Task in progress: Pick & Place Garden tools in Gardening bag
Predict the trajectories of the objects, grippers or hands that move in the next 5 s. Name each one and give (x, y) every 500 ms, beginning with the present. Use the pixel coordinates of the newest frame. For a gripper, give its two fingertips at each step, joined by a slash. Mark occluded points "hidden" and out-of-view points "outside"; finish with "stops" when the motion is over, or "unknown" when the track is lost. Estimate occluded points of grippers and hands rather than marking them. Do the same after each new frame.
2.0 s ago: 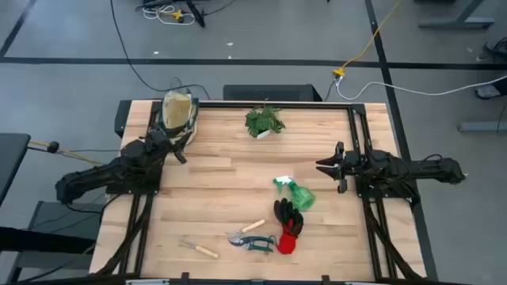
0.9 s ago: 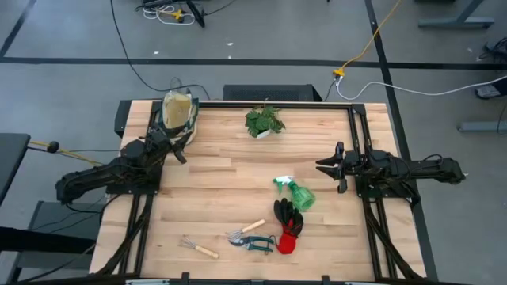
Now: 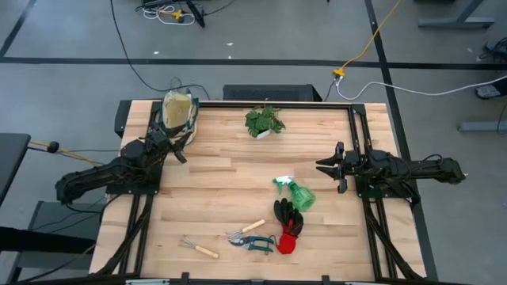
robot's right gripper: (316, 168)/(316, 163) (316, 168)/(316, 163) (320, 158)/(320, 153) (324, 148)/(324, 143) (304, 164)/(306, 160) (297, 175)/(301, 172) (293, 178)/(297, 175) (293, 177)/(296, 174) (293, 181)/(300, 176) (290, 180)/(297, 174) (291, 186)/(298, 180)

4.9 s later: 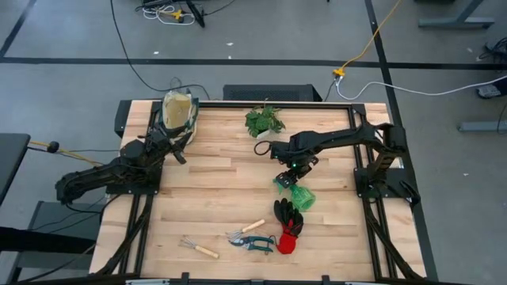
green spray bottle: (297, 194) (297, 194) (297, 194) (297, 194) (297, 194) (297, 194) (297, 194) (297, 193) (290, 189) (280, 177) (259, 165)
robot's right gripper: (291, 185)/(298, 179) (291, 186)/(298, 181) (288, 188)/(295, 182) (288, 188)/(296, 182) (288, 188)/(296, 182) (289, 192)/(296, 187) (289, 193)/(296, 187) (290, 192)/(295, 188) (283, 190)/(288, 186) (272, 176)/(277, 172) (247, 162)/(251, 156)

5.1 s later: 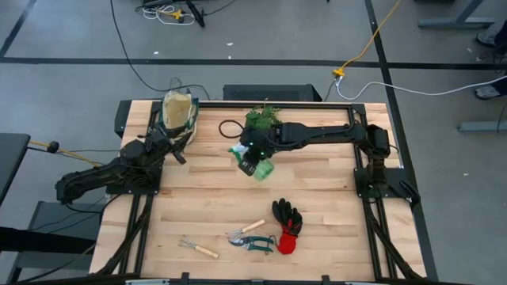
green spray bottle: (254, 163) (236, 156) (223, 155) (219, 160) (219, 159) (219, 159) (219, 159) (215, 163) stops
robot's left gripper: (188, 127)/(192, 133) (190, 130)/(194, 136) (191, 136)/(191, 143) (185, 144)/(181, 152) (184, 145)/(181, 153) (197, 148)/(195, 156) (208, 150)/(206, 159) (217, 154)/(214, 164) (217, 155)/(215, 165) (219, 150)/(218, 160) (222, 150)/(221, 160)
robot's right gripper: (243, 160)/(247, 155) (224, 153)/(227, 146) (211, 155)/(212, 147) (208, 160)/(209, 152) stops

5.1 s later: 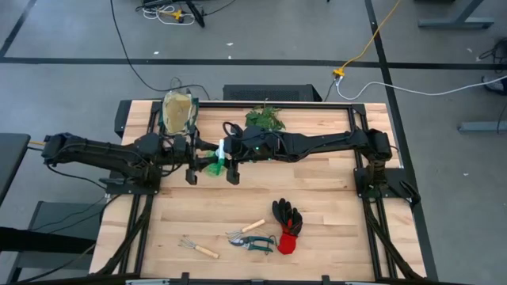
green spray bottle: (215, 161) (215, 161) (217, 159) (218, 158) (219, 151) stops
robot's left gripper: (223, 149)/(222, 159) (223, 151)/(223, 160) (224, 151)/(224, 157) (222, 153)/(222, 154) (215, 159)/(213, 165) (216, 162)/(215, 168) (217, 158)/(215, 168) (217, 157)/(215, 168) (221, 160)/(219, 170) (222, 158)/(220, 168) (222, 160)/(221, 166)
robot's right gripper: (209, 159)/(210, 151) (210, 158)/(211, 150) (212, 157)/(213, 149) (212, 156)/(214, 148) (213, 149)/(216, 141) stops

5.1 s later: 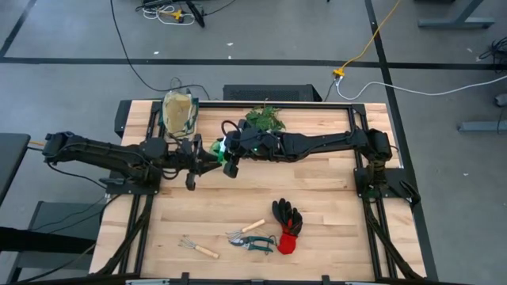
green spray bottle: (221, 151) (221, 149) (221, 149) (221, 149) (222, 148) (223, 146) (219, 140) (213, 131) (202, 118) (184, 101) (178, 97)
robot's left gripper: (222, 161)/(222, 165) (222, 162)/(222, 163) (219, 158)/(219, 160) (216, 155)/(216, 156) (216, 153)/(216, 154) (216, 153)/(216, 154) (215, 152)/(215, 153) (215, 149)/(215, 150) (205, 128)/(206, 129) (193, 112)/(193, 113) (186, 106)/(187, 107)
robot's right gripper: (214, 149)/(217, 142) (214, 151)/(217, 140) (215, 153)/(218, 143) (215, 154)/(218, 144) (220, 155)/(222, 144) (218, 158)/(222, 144) (218, 152)/(224, 136) (222, 142)/(229, 127) (226, 144)/(233, 128) (227, 148)/(233, 133) (227, 152)/(233, 136)

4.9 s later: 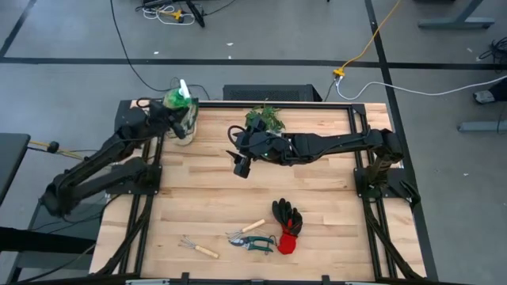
green spray bottle: (178, 97) (175, 97) (174, 100) (175, 103) (176, 105) (178, 107) (180, 109) (182, 112) (183, 116) stops
robot's left gripper: (187, 107)/(188, 107) (183, 104)/(183, 105) (182, 106)/(183, 106) (182, 107)/(182, 107) (183, 107)/(184, 107) (185, 106)/(185, 106) (184, 106)/(187, 107) (186, 108)/(189, 109) (184, 107)/(186, 109) (186, 113)/(188, 114) (188, 123)/(188, 126)

